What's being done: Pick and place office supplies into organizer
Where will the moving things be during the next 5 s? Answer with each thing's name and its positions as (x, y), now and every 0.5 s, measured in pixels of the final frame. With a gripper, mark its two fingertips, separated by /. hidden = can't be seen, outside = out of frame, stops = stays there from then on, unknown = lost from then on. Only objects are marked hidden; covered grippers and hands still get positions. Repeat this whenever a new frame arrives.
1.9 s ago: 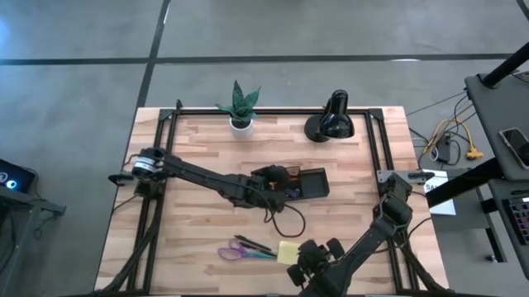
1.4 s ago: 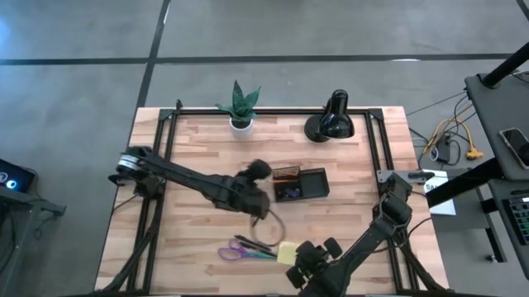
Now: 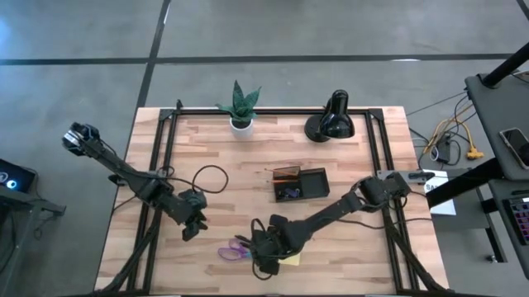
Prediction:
robot's left gripper: (206, 221)/(207, 227) (207, 221)/(208, 228) (208, 222)/(209, 228) (209, 220)/(210, 227) (211, 221)/(211, 228) (211, 221)/(212, 228) (211, 221)/(212, 228) (212, 220)/(213, 227) (219, 218)/(218, 226) (236, 223)/(233, 230) (240, 228)/(238, 233)

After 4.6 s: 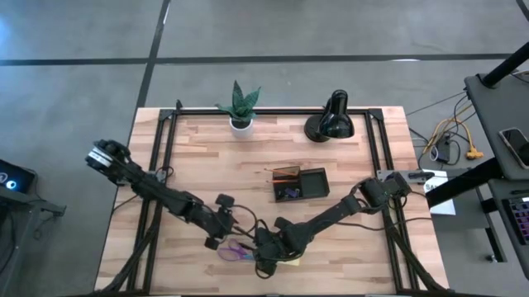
black pen: (250, 237) (250, 237) (250, 237) (247, 210) (260, 164) (283, 174) stops
robot's left gripper: (238, 224)/(235, 231) (240, 229)/(238, 232) (241, 229)/(240, 230) (235, 203)/(235, 204) (247, 155)/(247, 156) (265, 157)/(264, 158) (274, 161)/(271, 164) (249, 178)/(248, 185) (216, 200)/(216, 207) (213, 205)/(213, 211) (213, 204)/(214, 211)
robot's right gripper: (268, 245)/(268, 245) (268, 246)/(268, 245) (267, 246)/(267, 245) (276, 236)/(278, 233) (288, 237)/(291, 235) (291, 239)/(294, 237) (296, 240)/(299, 238) (292, 244)/(294, 242) (273, 254)/(274, 251) (260, 254)/(262, 247) (253, 254)/(255, 245)

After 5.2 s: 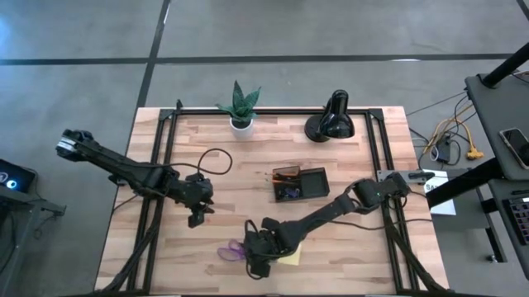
black pen: (257, 251) (258, 247) (254, 236) (248, 217) (245, 211) (258, 187) (274, 158) (280, 158) (282, 162) (282, 163) (284, 166)
robot's left gripper: (213, 204)/(214, 210) (213, 204)/(214, 210) (214, 203)/(215, 210) (217, 203)/(217, 210) (216, 193)/(217, 200) (223, 189)/(223, 196) (226, 189)/(226, 197) (221, 167)/(222, 175) (235, 156)/(234, 163) (255, 147)/(255, 153) (263, 137)/(264, 148)
robot's right gripper: (255, 254)/(257, 246) (258, 250)/(260, 243) (259, 236)/(259, 235) (247, 215)/(248, 215) (242, 211)/(243, 211) (267, 189)/(268, 189) (274, 161)/(274, 161) (279, 162)/(280, 162) (281, 163)/(282, 162) (282, 164)/(283, 163) (285, 166)/(286, 165)

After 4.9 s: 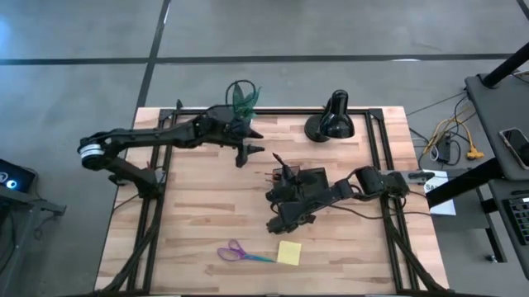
robot's left gripper: (262, 137)/(263, 147) (269, 145)/(268, 156) (274, 153)/(271, 163) (274, 158)/(273, 163) (275, 159)/(275, 160) (276, 157)/(275, 163) (275, 159)/(275, 160) (275, 157)/(275, 158) (275, 155)/(275, 156) (274, 160)/(274, 161) (275, 165)/(274, 167)
robot's right gripper: (284, 166)/(285, 166) (282, 165)/(283, 164) (282, 165)/(283, 164) (281, 165)/(282, 165) (281, 166)/(282, 165) (282, 166)/(283, 166) (282, 167)/(283, 166) (281, 171)/(285, 169) (283, 193)/(289, 189) (315, 240)/(321, 238) (310, 230)/(315, 228)

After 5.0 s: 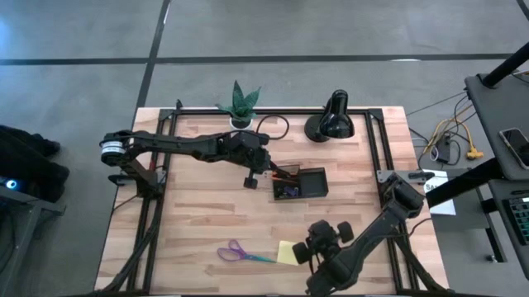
purple-handled scissors: (243, 253) (243, 253) (243, 253) (243, 253) (243, 253) (243, 253) (243, 253) (242, 251) (245, 244) (247, 235) (249, 232)
yellow sticky note pad: (289, 253) (289, 253) (289, 253) (289, 253) (289, 253) (289, 253) (289, 253) (289, 253) (289, 248) (288, 237) (289, 237)
robot's left gripper: (275, 165)/(274, 167) (276, 172)/(276, 173) (275, 167)/(273, 175) (273, 166)/(270, 176) (256, 174)/(254, 185) (215, 211)/(213, 220) (210, 229)/(207, 238) (213, 240)/(211, 248) (227, 250)/(225, 259) (233, 251)/(230, 261) (229, 244)/(227, 253)
robot's right gripper: (310, 230)/(315, 228) (308, 229)/(313, 227) (307, 229)/(311, 227) (305, 229)/(311, 227) (287, 247)/(291, 242) (256, 253)/(258, 247) (237, 262)/(239, 256) (231, 265)/(232, 259) (239, 254)/(240, 248) (235, 253)/(234, 246) (236, 249)/(234, 244)

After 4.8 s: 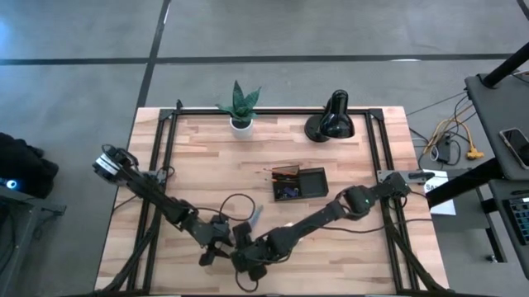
purple-handled scissors: (248, 233) (250, 230) (252, 229) hidden hidden (241, 201) (267, 168) (272, 157) (274, 162) (270, 153) (271, 163)
robot's left gripper: (231, 247)/(229, 256) (226, 232)/(225, 242) (227, 231)/(227, 241) (227, 232)/(226, 242) (215, 220)/(214, 229) (210, 208)/(210, 217) (209, 206)/(208, 216) (208, 205)/(206, 215) stops
robot's right gripper: (238, 254)/(236, 248) (241, 248)/(238, 242) (241, 244)/(239, 239) (242, 239)/(241, 236) (231, 234)/(232, 231) (233, 192)/(235, 189) (263, 157)/(265, 155) (269, 145)/(272, 144) (272, 152)/(274, 151) (266, 142)/(269, 141) (269, 150)/(272, 149)

